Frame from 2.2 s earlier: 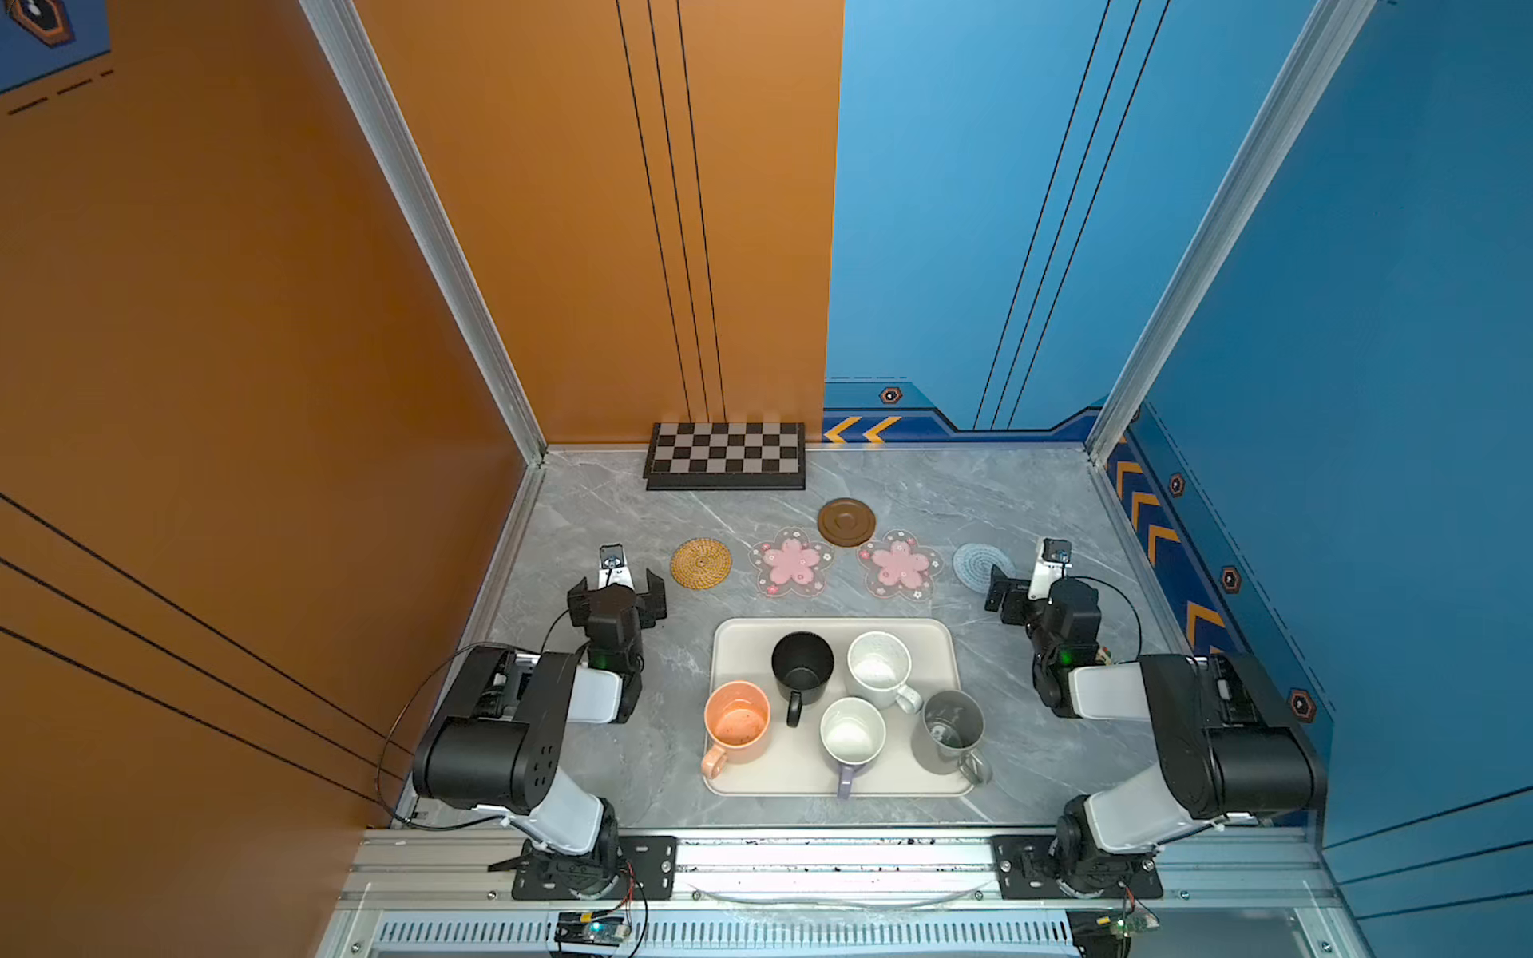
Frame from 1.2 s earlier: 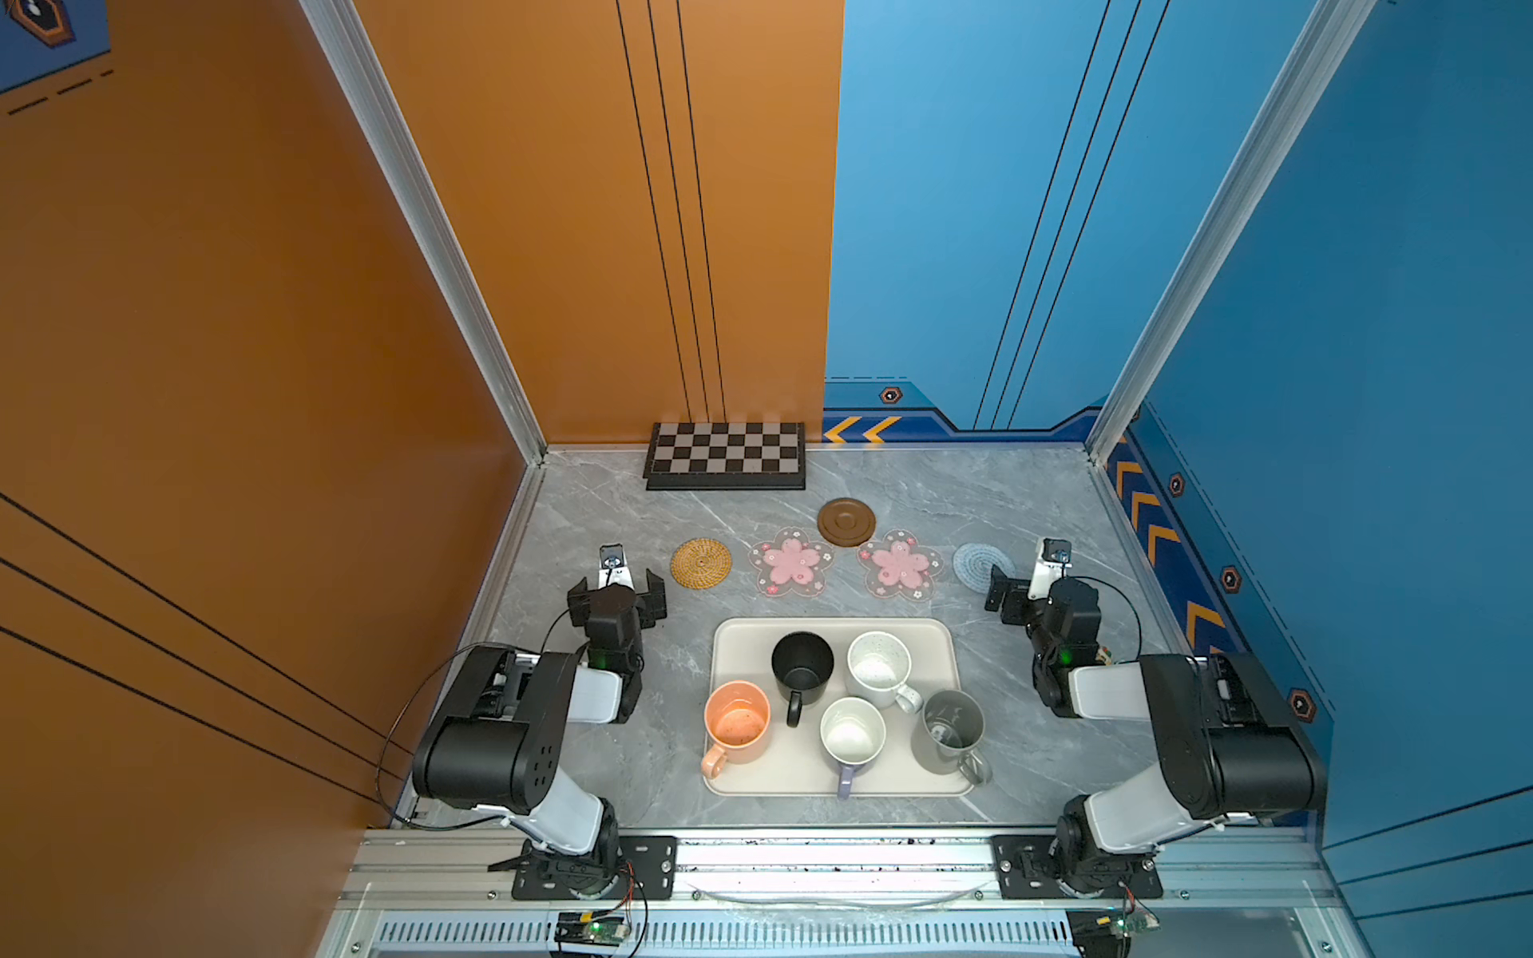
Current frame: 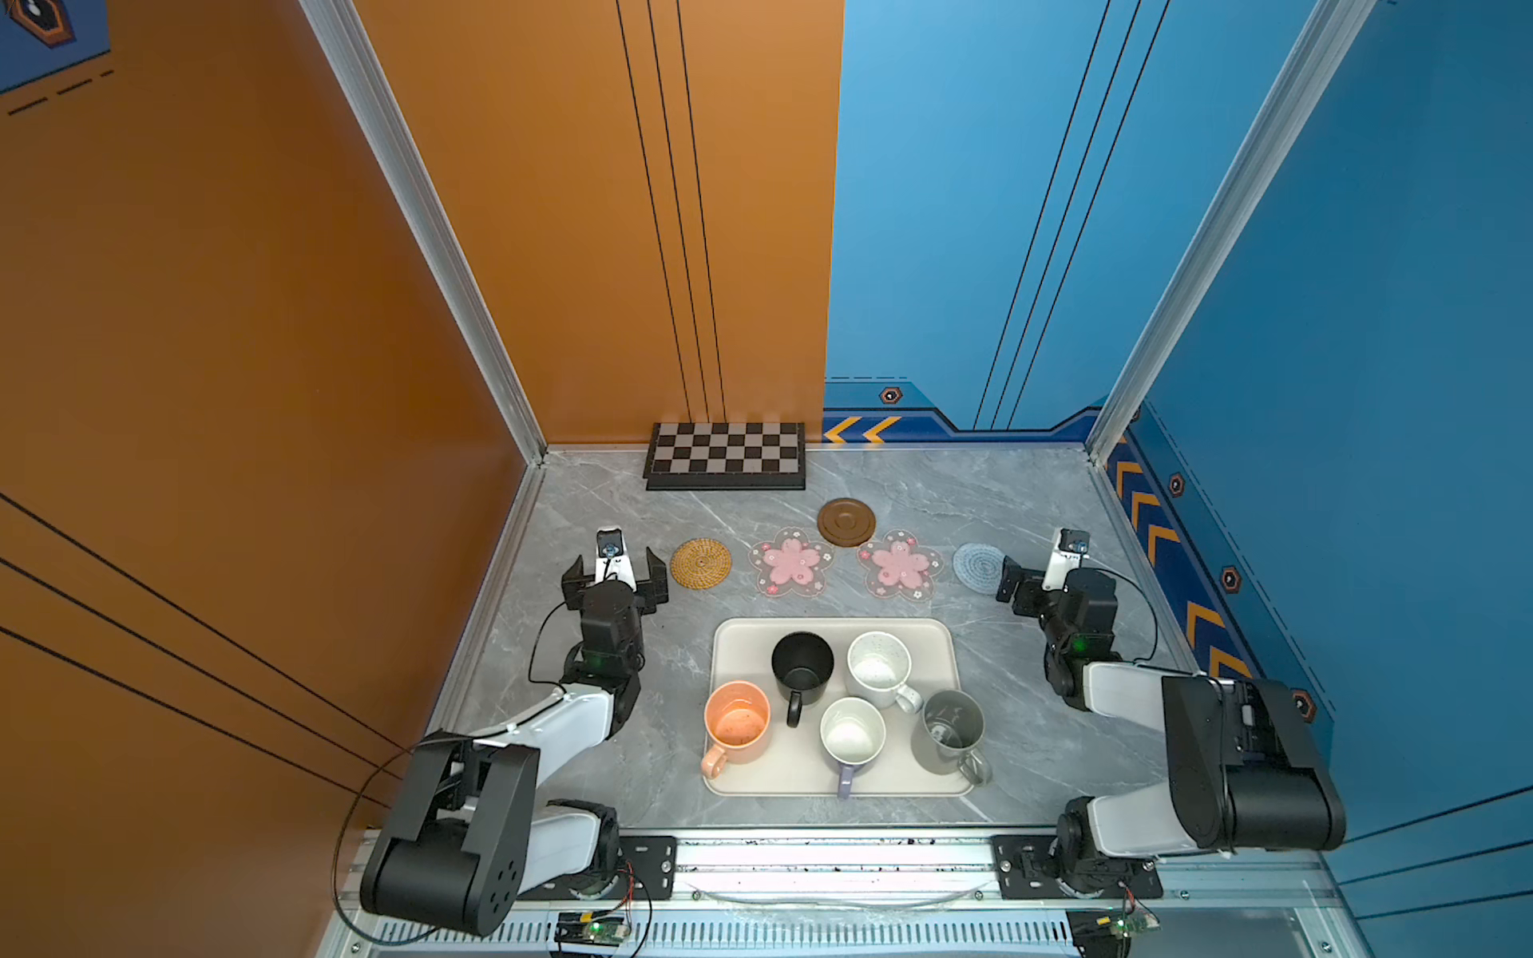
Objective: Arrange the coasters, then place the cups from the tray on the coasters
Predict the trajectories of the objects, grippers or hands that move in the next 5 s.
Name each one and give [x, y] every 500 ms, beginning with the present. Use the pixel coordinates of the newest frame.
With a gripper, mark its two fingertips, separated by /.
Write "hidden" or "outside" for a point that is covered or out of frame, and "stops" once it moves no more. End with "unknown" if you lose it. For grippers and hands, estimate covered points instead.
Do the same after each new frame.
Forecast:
robot's left gripper: [585, 559]/[648, 552] [592, 529]/[660, 523] [588, 532]/[658, 526] [602, 545]/[668, 539] [600, 544]/[666, 539] [603, 538]/[669, 536] [614, 526]/[678, 525] [624, 512]/[687, 512] stops
robot's right gripper: [1006, 561]/[1064, 569] [1025, 527]/[1087, 537] [1051, 508]/[1118, 525] [1044, 517]/[1109, 535] [1009, 536]/[1071, 548] [940, 530]/[1000, 527] [926, 538]/[980, 531] [934, 541]/[985, 536] [958, 544]/[1006, 544] [973, 558]/[1015, 563] [978, 577]/[1005, 581]

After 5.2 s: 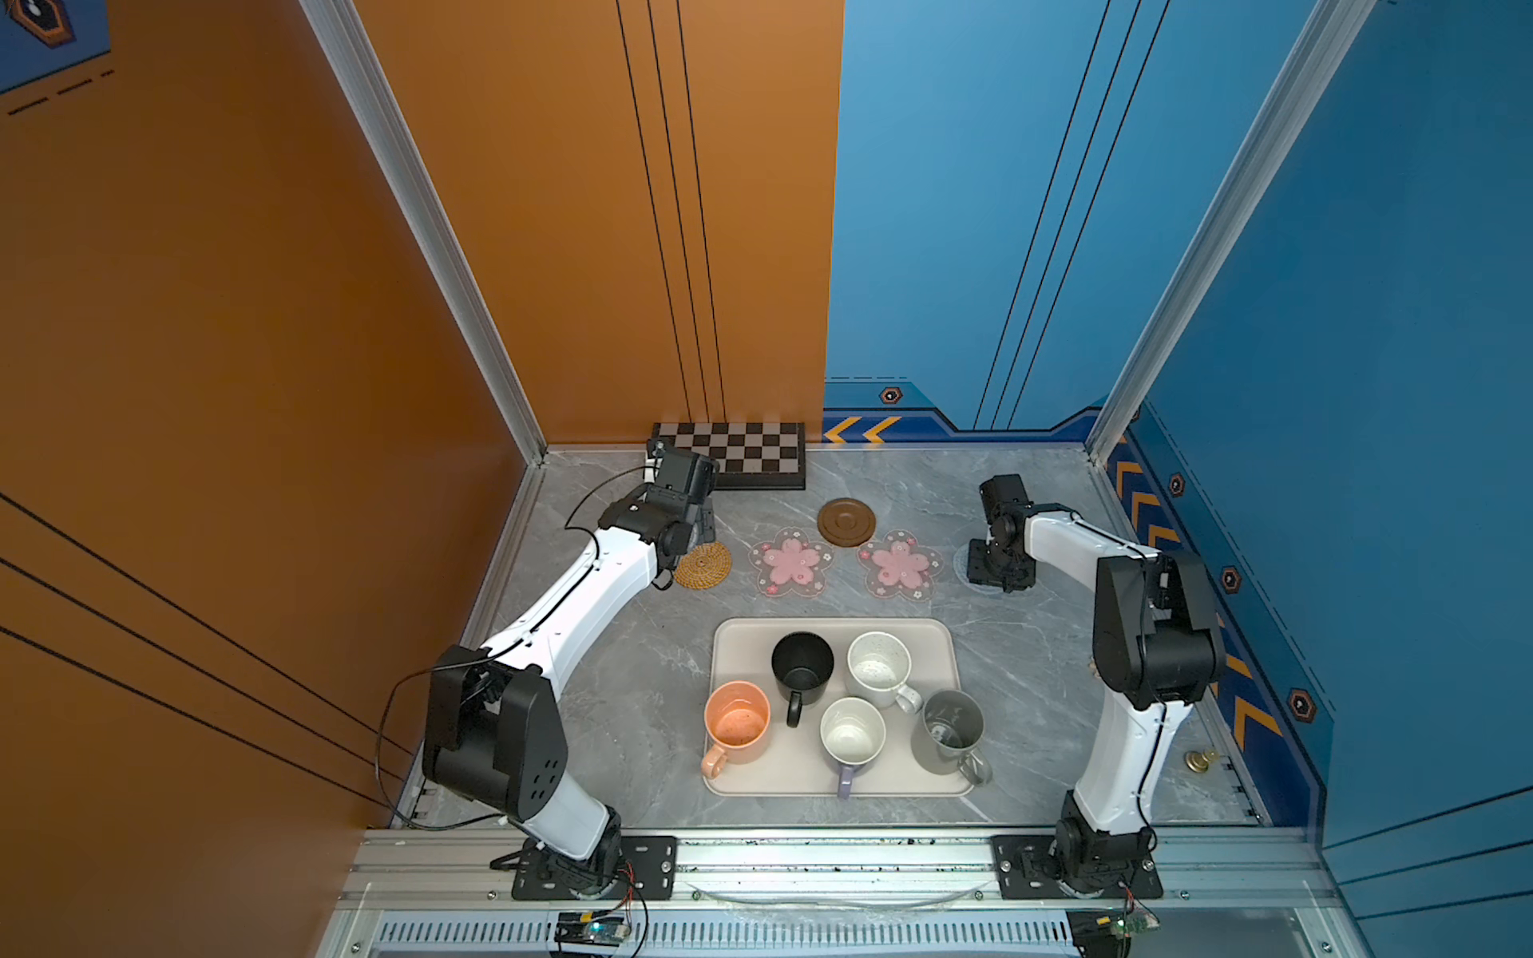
light blue round coaster: [984, 565] [987, 558] [989, 544] [994, 525] [991, 510] [988, 498] stops
robot's left gripper: [630, 521]/[691, 515] [634, 523]/[695, 518] [645, 521]/[704, 518] [650, 522]/[709, 520] [657, 523]/[714, 520] [660, 526]/[716, 523] [658, 526]/[715, 522] [661, 524]/[717, 519] [662, 525]/[718, 519] [670, 518]/[726, 512] [661, 510]/[720, 502]
robot's right gripper: [977, 577]/[1003, 581] [975, 568]/[999, 573] [977, 553]/[1000, 558] [983, 534]/[1005, 540] [980, 515]/[1001, 521] [979, 501]/[1000, 508] [981, 491]/[1000, 499] [980, 487]/[999, 495] [979, 485]/[998, 493] [966, 489]/[993, 494] [959, 475]/[988, 477]

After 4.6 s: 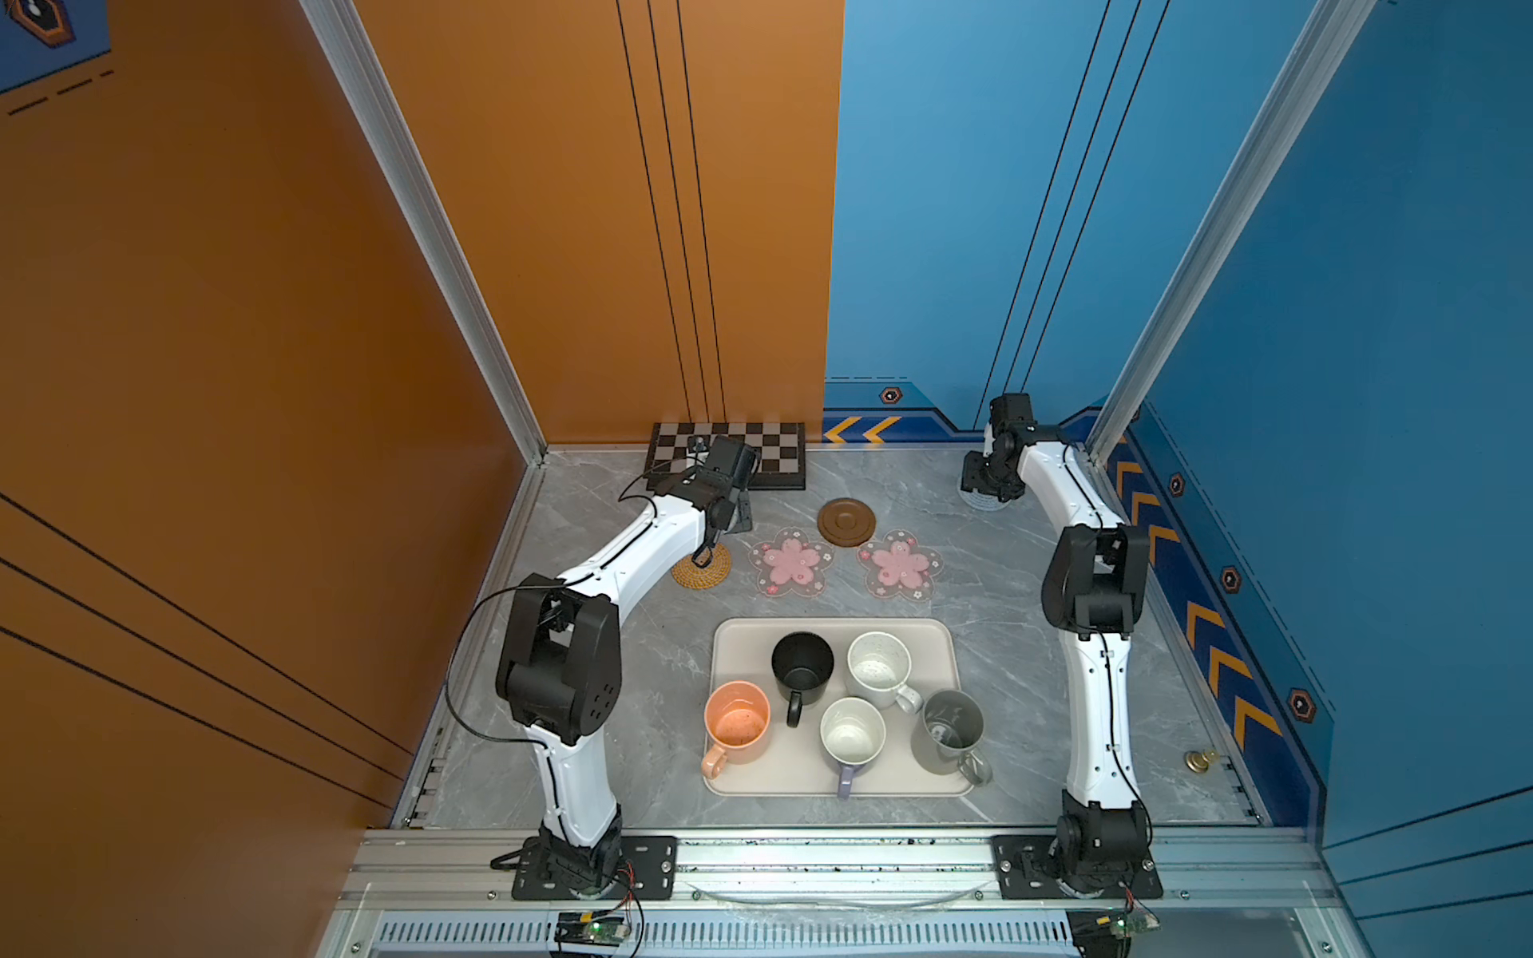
dark brown round coaster: [846, 520] [846, 520] [846, 520] [846, 520] [846, 520] [846, 520] [846, 522] [849, 520] [864, 516] [881, 501] [908, 491]
robot's left gripper: [672, 517]/[728, 511] [656, 510]/[716, 502] [631, 517]/[694, 506] [599, 530]/[663, 515] [581, 551]/[641, 525] [577, 561]/[634, 530] [582, 567]/[637, 538] [586, 566]/[641, 538] [587, 567]/[642, 538] [596, 560]/[649, 532] [611, 550]/[664, 522]
robot's right gripper: [965, 483]/[993, 488] [947, 483]/[976, 484] [890, 495]/[918, 491] [865, 498]/[891, 494] [842, 521]/[865, 519] [836, 529]/[857, 528] [836, 523]/[849, 523] [849, 518]/[858, 519] [862, 513]/[872, 515] [880, 495]/[889, 497] [908, 484]/[917, 488]

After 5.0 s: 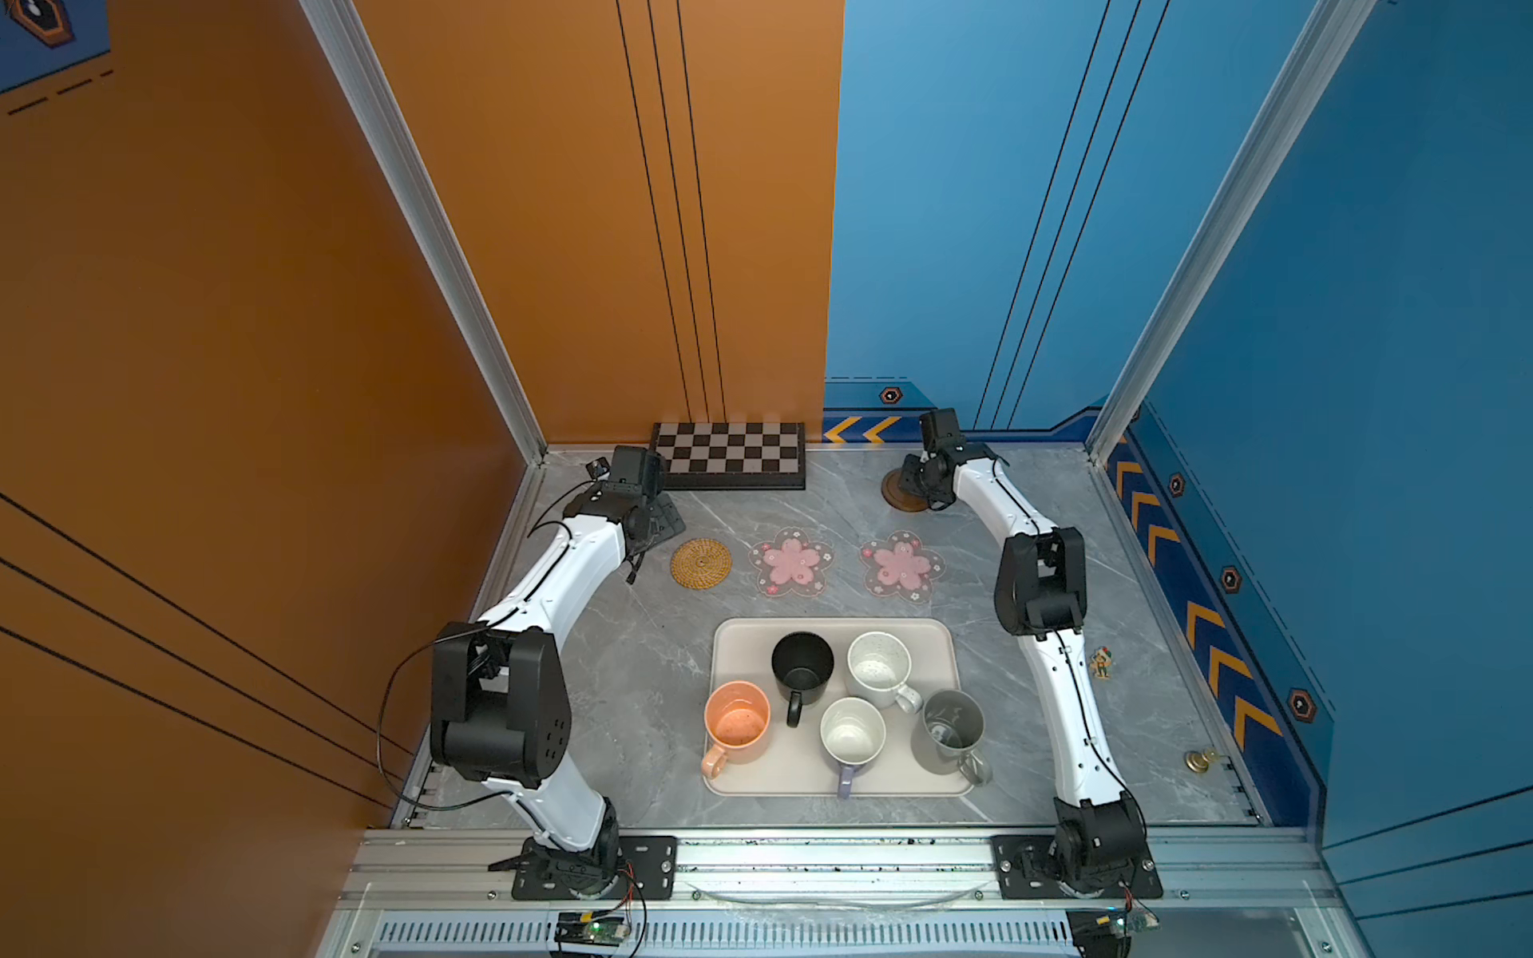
robot's left gripper: [611, 550]/[664, 522] [626, 542]/[679, 516] [633, 537]/[686, 511] [638, 535]/[691, 510] [643, 531]/[696, 507] [624, 540]/[680, 514] [608, 556]/[665, 528] [606, 558]/[662, 529] [612, 564]/[667, 536] stops
robot's right gripper: [908, 484]/[917, 488] [914, 481]/[923, 485] [918, 481]/[928, 484] [913, 480]/[926, 485] [902, 471]/[920, 477] [880, 483]/[909, 484] [851, 531]/[884, 517] [850, 553]/[883, 538] [853, 555]/[887, 540] [856, 568]/[891, 553] [856, 571]/[891, 558]

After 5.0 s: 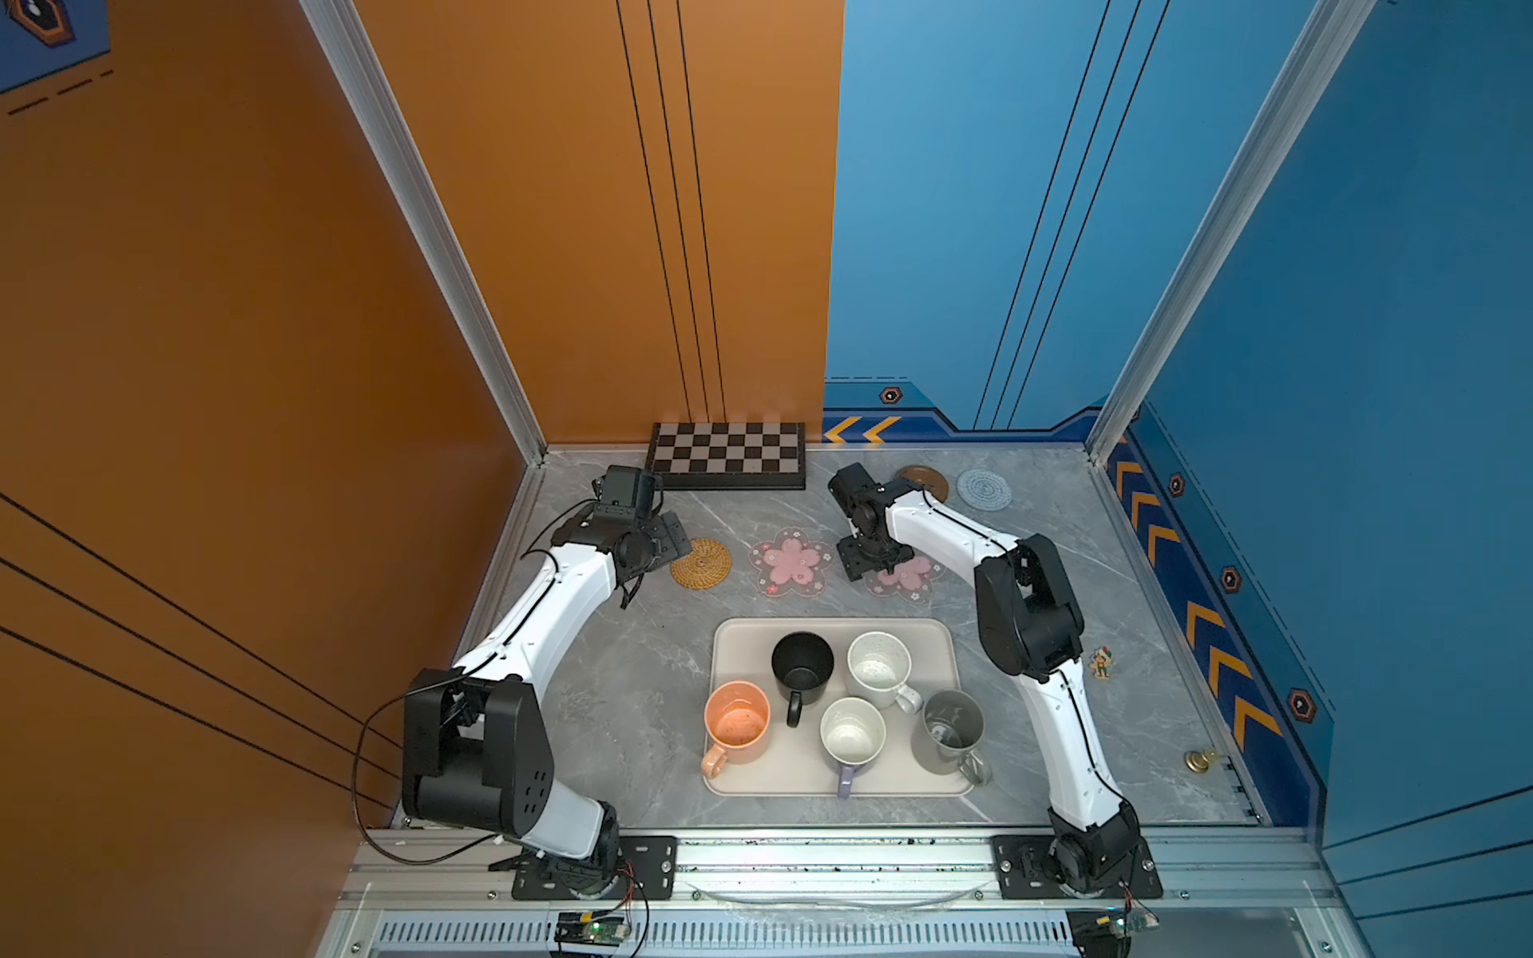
pink flower coaster: [901, 568] [901, 568] [905, 565] [914, 565] [920, 565] [920, 565] [920, 565] [920, 565] [924, 565] [937, 564] [953, 562]
robot's right gripper: [856, 571]/[891, 558] [864, 572]/[898, 562] [871, 574]/[906, 567] [885, 572]/[920, 569] [905, 569]/[940, 570] [895, 574]/[931, 572] [882, 569]/[918, 566] [884, 574]/[919, 570] [892, 576]/[926, 569] [913, 573]/[949, 568] [933, 571]/[968, 569]

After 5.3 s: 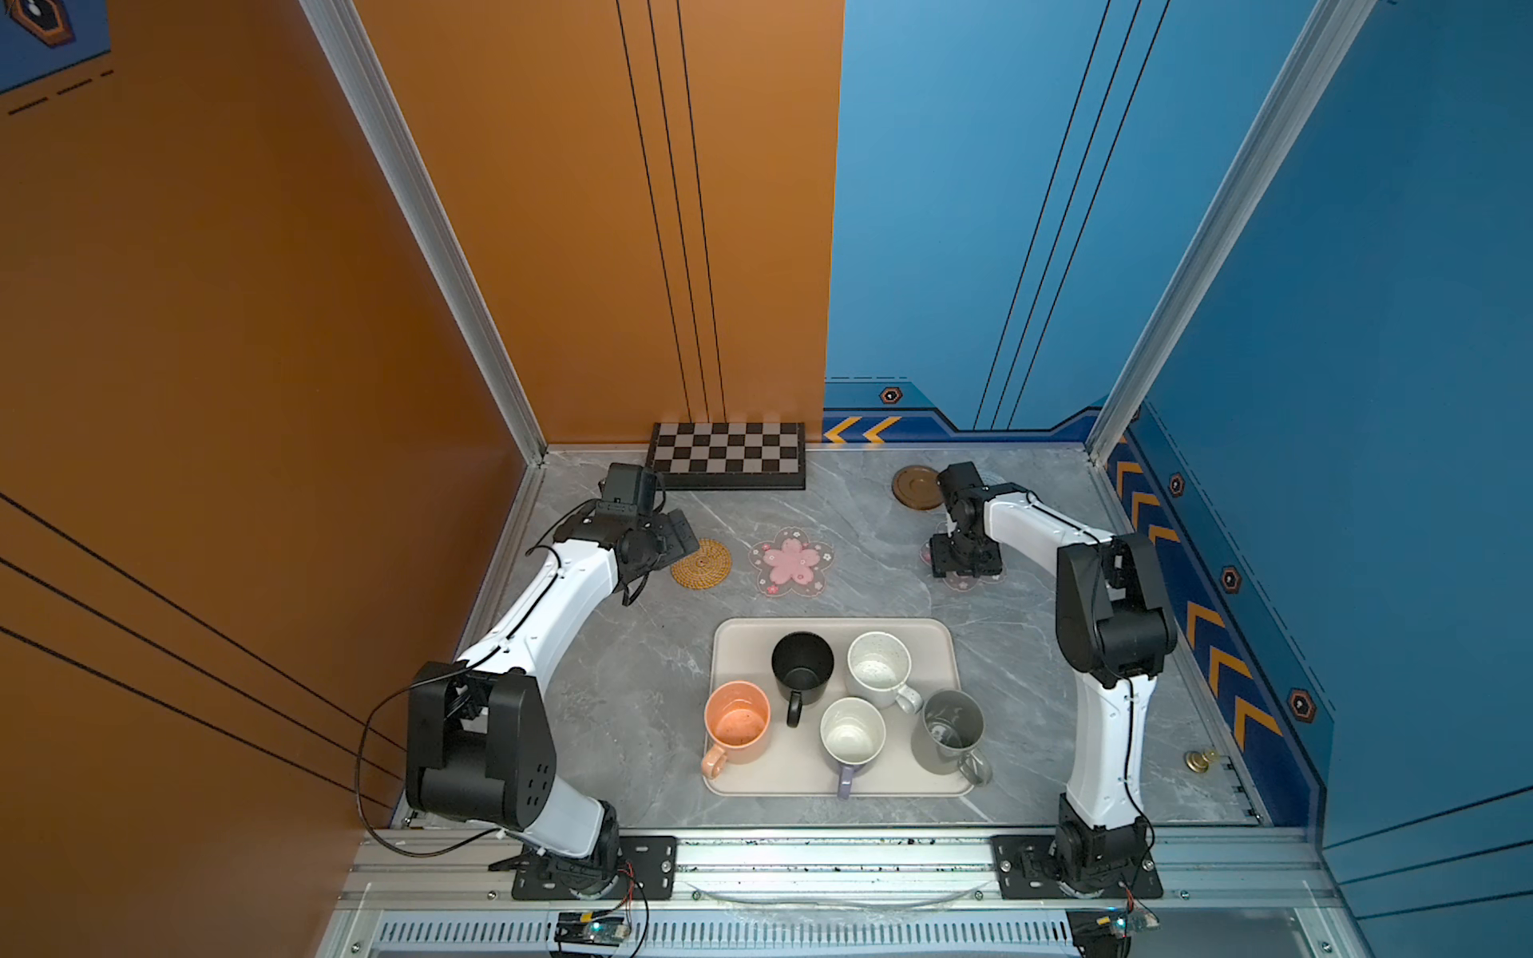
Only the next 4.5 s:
robot's left gripper: [633, 567]/[686, 539] [665, 562]/[718, 539] [713, 545]/[767, 531] [732, 542]/[784, 527] [734, 540]/[786, 526] [734, 540]/[786, 526] [727, 546]/[780, 532] stops
robot's right gripper: [941, 573]/[976, 572] [938, 551]/[976, 549] [929, 529]/[964, 528] [930, 532]/[965, 531] [945, 532]/[980, 531] [948, 535]/[984, 533] [942, 542]/[980, 539] [935, 569]/[972, 564] [941, 579]/[978, 574] [947, 579]/[983, 575]

